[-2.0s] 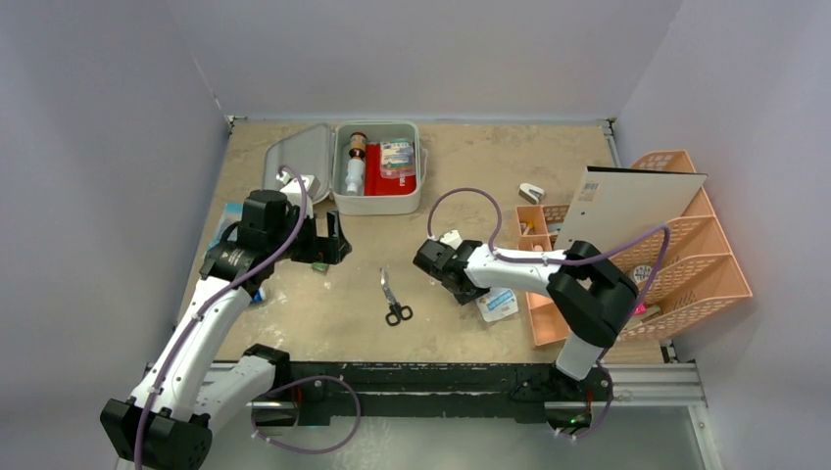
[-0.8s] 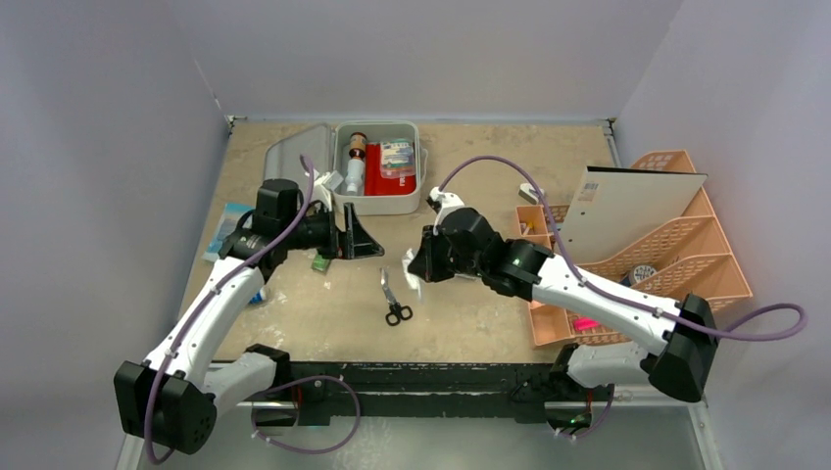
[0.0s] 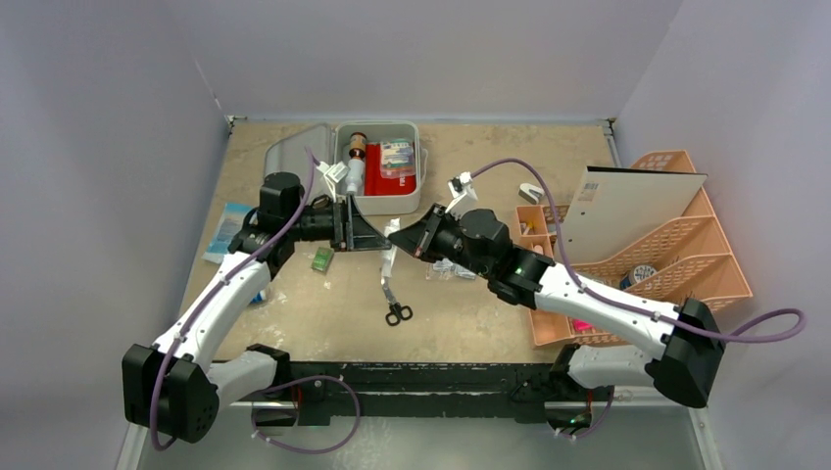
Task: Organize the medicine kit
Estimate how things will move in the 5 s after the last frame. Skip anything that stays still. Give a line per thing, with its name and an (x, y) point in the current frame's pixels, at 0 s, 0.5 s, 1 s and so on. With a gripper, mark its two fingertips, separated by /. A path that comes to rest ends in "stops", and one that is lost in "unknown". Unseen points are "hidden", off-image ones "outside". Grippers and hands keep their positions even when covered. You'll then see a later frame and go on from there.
white gauze packet: (390, 251) (386, 256) (369, 206) (375, 173) (386, 174) (393, 176) stops
robot's left gripper: (383, 244)/(390, 243) (383, 249)/(384, 249) (368, 202)/(370, 202) (375, 165)/(377, 165) (388, 177)/(390, 177) (399, 180)/(402, 179) (405, 183)/(416, 180) (403, 183)/(415, 180) (377, 168)/(404, 168) (353, 222)/(385, 227) (348, 232)/(378, 239)
robot's right gripper: (390, 237)/(390, 237) (385, 240)/(386, 240) (402, 246)/(431, 245) (425, 260)/(459, 249) (426, 253)/(463, 238) (420, 249)/(456, 234) (424, 244)/(462, 229) (430, 239)/(469, 224) (437, 250)/(473, 239) (444, 266)/(463, 264) (458, 262)/(469, 263)

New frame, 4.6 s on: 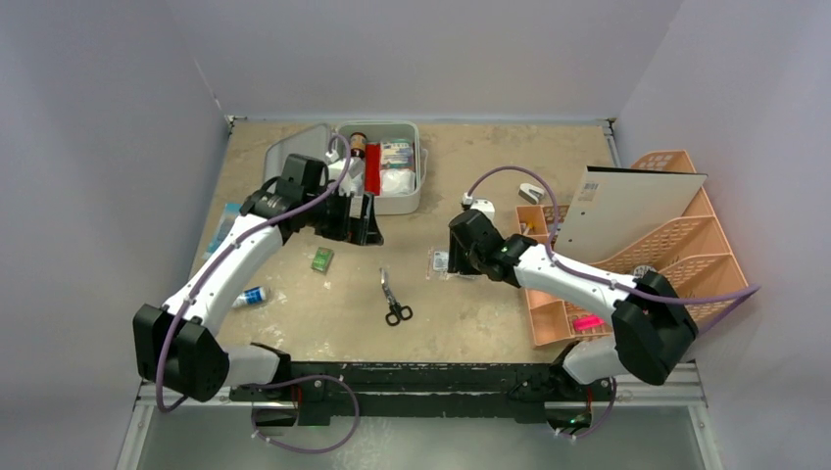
clear bag of small sachets: (453, 265) (453, 265) (453, 263) (450, 257) (440, 262) (411, 269) (405, 274) (405, 271) (402, 265) (401, 221) (384, 168)
robot's left gripper: (352, 233)/(383, 240) (348, 233)/(378, 240) (347, 236)/(377, 242) (349, 238)/(376, 245) (352, 230)/(377, 236) (379, 222)/(392, 231) (403, 242)/(411, 253) (406, 251)/(412, 258) (408, 251)/(408, 252) (404, 216)/(405, 216) (388, 154)/(389, 154)
robot's right gripper: (450, 263)/(465, 263) (460, 262)/(471, 263) (468, 271)/(478, 273) (467, 266)/(467, 266) (454, 261)/(454, 261) (437, 264)/(437, 264) (434, 268)/(434, 268) (431, 264)/(431, 264) (429, 262)/(429, 262) (430, 265)/(451, 242) (432, 266)/(455, 244)

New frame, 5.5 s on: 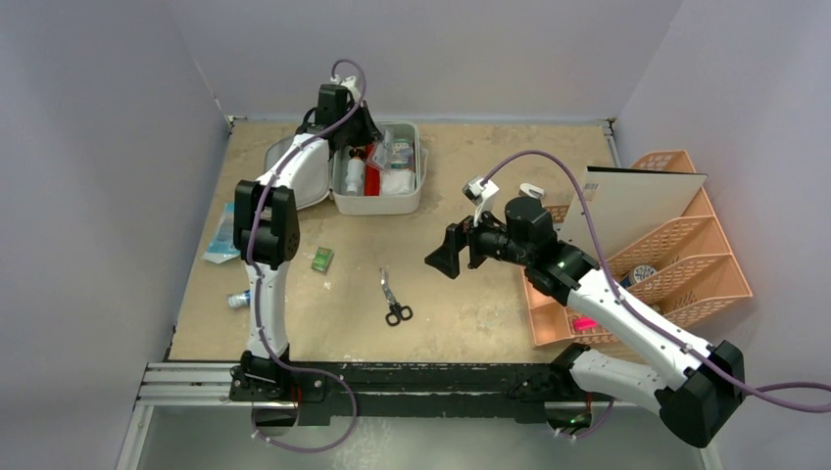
robot's left gripper: (383, 137)/(384, 137) (380, 146)/(381, 145) (373, 142)/(376, 141) (366, 145)/(377, 141) (345, 132)/(367, 128) (318, 176)/(349, 174) (269, 204)/(307, 205) (236, 224)/(269, 232) (219, 232)/(245, 242) (220, 238)/(241, 248) (232, 245)/(235, 247)
robot's right gripper: (426, 258)/(450, 238) (425, 256)/(450, 235) (429, 256)/(454, 235) (429, 257)/(454, 236) (430, 254)/(456, 236) (436, 254)/(466, 242) (440, 262)/(469, 251) (446, 270)/(475, 258) (449, 272)/(478, 259) (458, 275)/(487, 263) (458, 277)/(488, 266)

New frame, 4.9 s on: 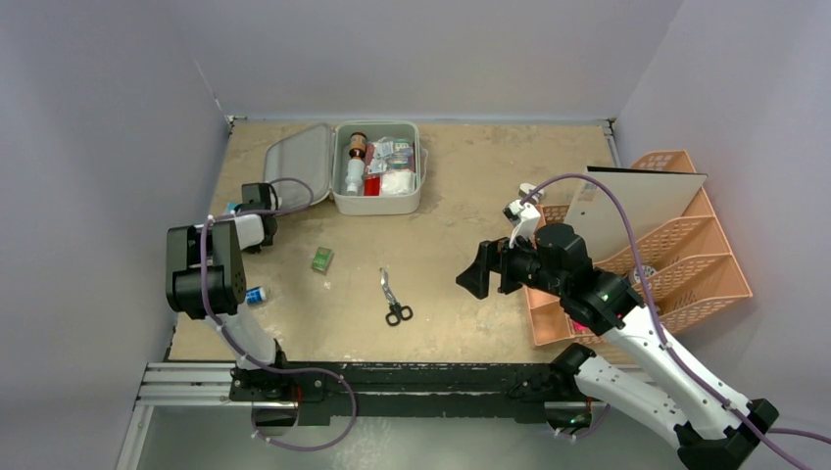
light blue pouch: (227, 232) (229, 229) hidden (271, 149) (325, 145) (366, 142) (393, 146) (402, 153) stops
robot's left gripper: (230, 245)/(237, 248) (234, 244)/(235, 244) (235, 206)/(237, 206) (283, 164)/(284, 164) (329, 158)/(330, 158) (374, 151)/(375, 151) (396, 153)/(396, 152) (402, 161)/(402, 160) (389, 166)/(394, 162) (388, 164)/(389, 164) (395, 164)/(396, 164)
robot's right gripper: (457, 277)/(487, 266) (461, 274)/(491, 262) (462, 275)/(491, 263) (460, 273)/(489, 262) (451, 267)/(481, 258) (445, 257)/(476, 248) (445, 245)/(478, 236) stops

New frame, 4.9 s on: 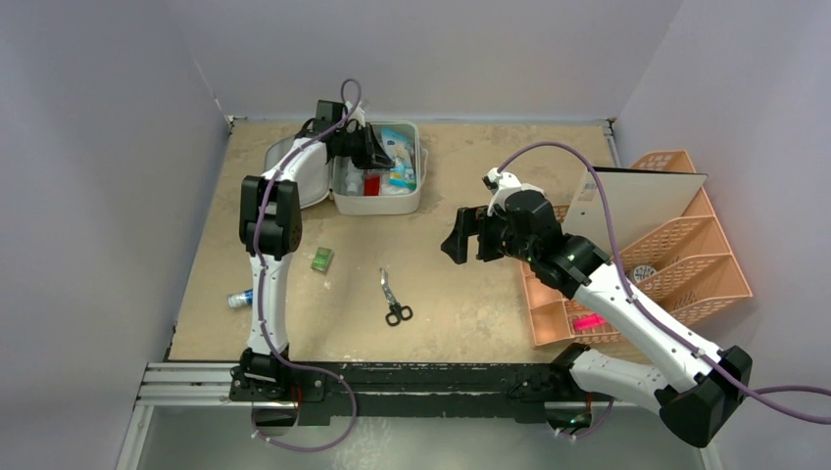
robot's left gripper: (394, 165)/(395, 164) (388, 162)/(393, 160) (388, 157)/(396, 156) (400, 160)/(401, 160) (392, 163)/(400, 163) (368, 139)/(391, 139) (333, 193)/(363, 198) (329, 239)/(361, 244) (310, 250)/(345, 250) stops
robot's right gripper: (443, 245)/(477, 237) (443, 245)/(477, 237) (443, 245)/(477, 237) (444, 246)/(477, 237) (445, 246)/(479, 236) (451, 250)/(485, 245) (427, 271)/(436, 269) (410, 306)/(417, 303) (405, 308)/(412, 305) (408, 307)/(411, 305) (419, 310)/(419, 310)

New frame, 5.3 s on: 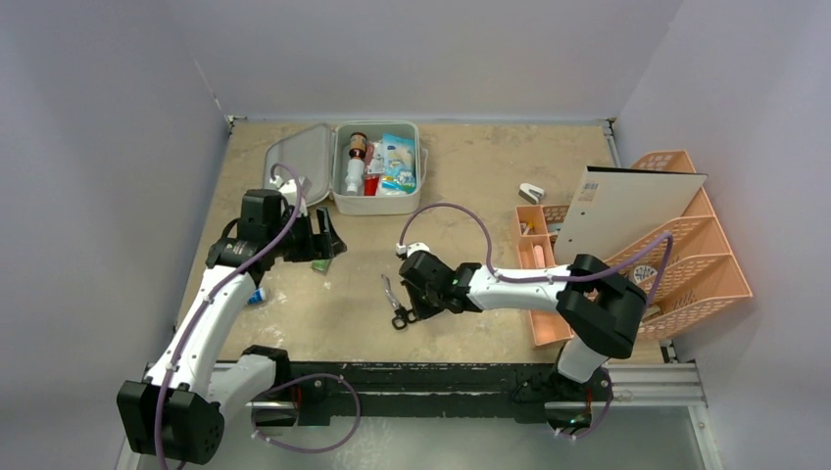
black-handled scissors: (397, 304) (388, 300) (383, 300) (380, 306) (380, 306) (380, 306) (380, 306) (380, 306) (380, 305) (379, 301) (371, 274)
robot's left gripper: (319, 249)/(345, 246) (345, 268)/(362, 259) (357, 285)/(371, 273) (362, 284)/(373, 274) (369, 270)/(370, 269) (372, 268)/(373, 268) (371, 270)/(372, 270) (372, 270)/(372, 270) (372, 270)/(373, 270) (362, 249)/(381, 240) (336, 211)/(365, 207)
robot's right gripper: (415, 311)/(416, 311) (406, 306)/(406, 306) (401, 297)/(401, 296) (393, 291)/(395, 291) (394, 299)/(398, 298) (392, 301)/(402, 299) (392, 305)/(403, 303) (393, 314)/(400, 313) (395, 313)/(395, 313) (393, 309)/(394, 309) (387, 282)/(388, 282)

